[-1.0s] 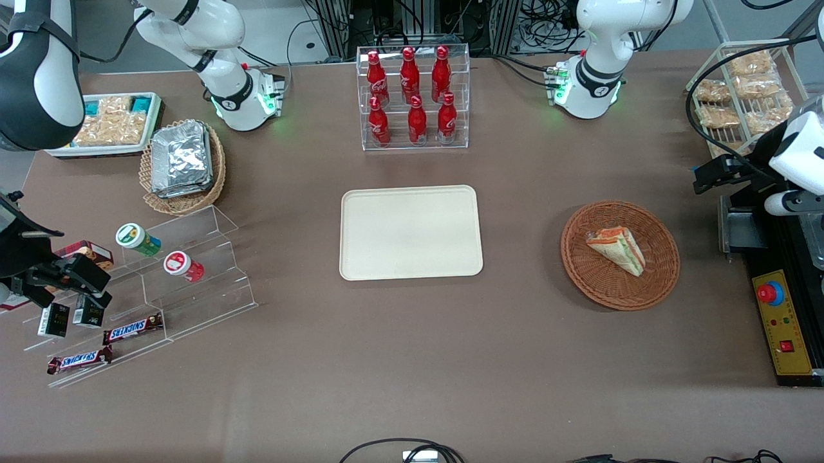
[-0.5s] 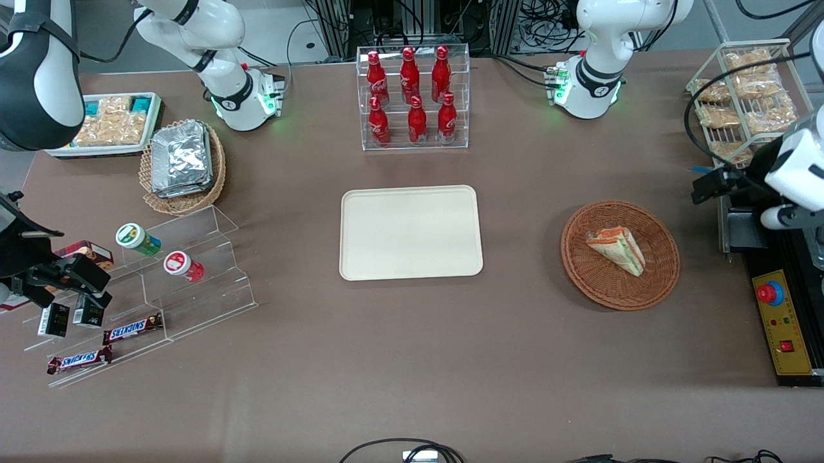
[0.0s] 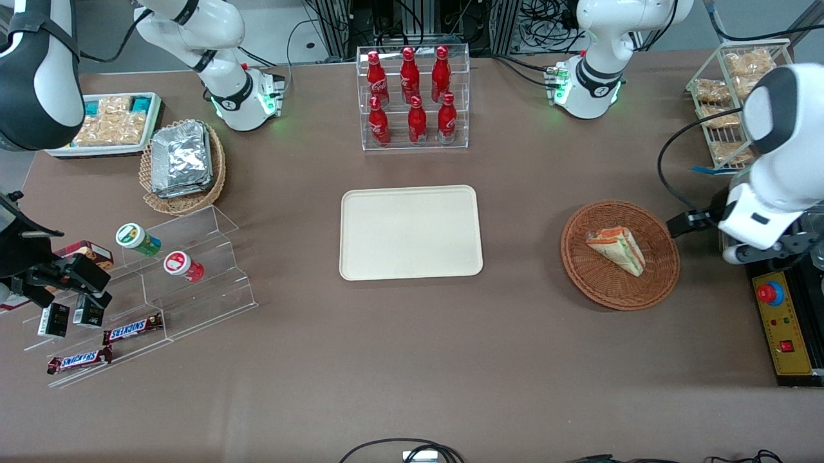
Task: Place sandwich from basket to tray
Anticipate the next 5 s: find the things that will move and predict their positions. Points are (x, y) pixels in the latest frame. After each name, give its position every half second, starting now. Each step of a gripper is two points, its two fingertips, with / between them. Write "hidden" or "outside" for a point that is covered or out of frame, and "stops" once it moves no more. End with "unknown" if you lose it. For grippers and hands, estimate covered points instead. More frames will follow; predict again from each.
wrapped triangular sandwich: (618, 248) (618, 248) (618, 248) (618, 248) (620, 249) (622, 249) (615, 249) (591, 249) (567, 248) (524, 238) (483, 232)
gripper: (673, 234)/(718, 224) (649, 240)/(684, 226) (635, 247)/(665, 229) (615, 254)/(641, 235) (608, 255)/(633, 237) (613, 252)/(623, 244) (626, 246)/(632, 243) (612, 239)/(620, 236) (562, 236)/(570, 235) (517, 221)/(526, 222) (476, 217)/(484, 218)

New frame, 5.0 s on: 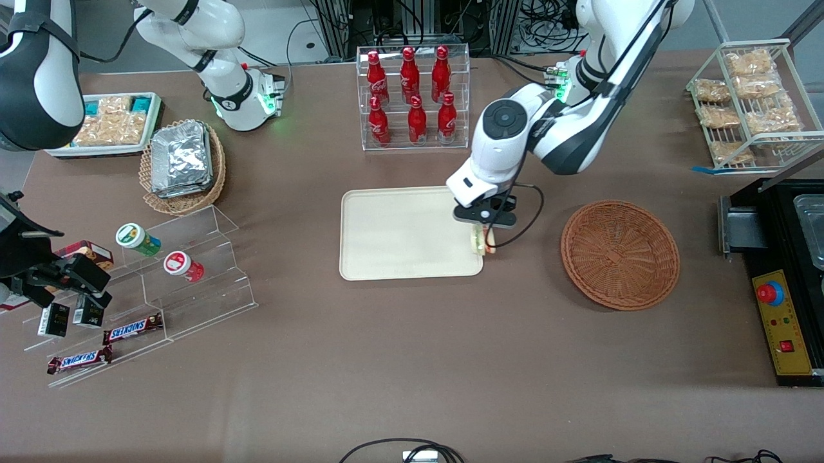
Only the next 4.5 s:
wrapped triangular sandwich: (483, 232) (464, 226) (454, 223) (449, 223) stops
gripper: (476, 216)/(484, 218) (458, 214)/(465, 215) (445, 217)/(452, 218) (444, 215)/(450, 216) (438, 215)/(458, 219) (432, 225)/(466, 228) (465, 266)/(502, 258) (553, 291)/(590, 271) (623, 281)/(665, 261) (668, 257)/(713, 237)

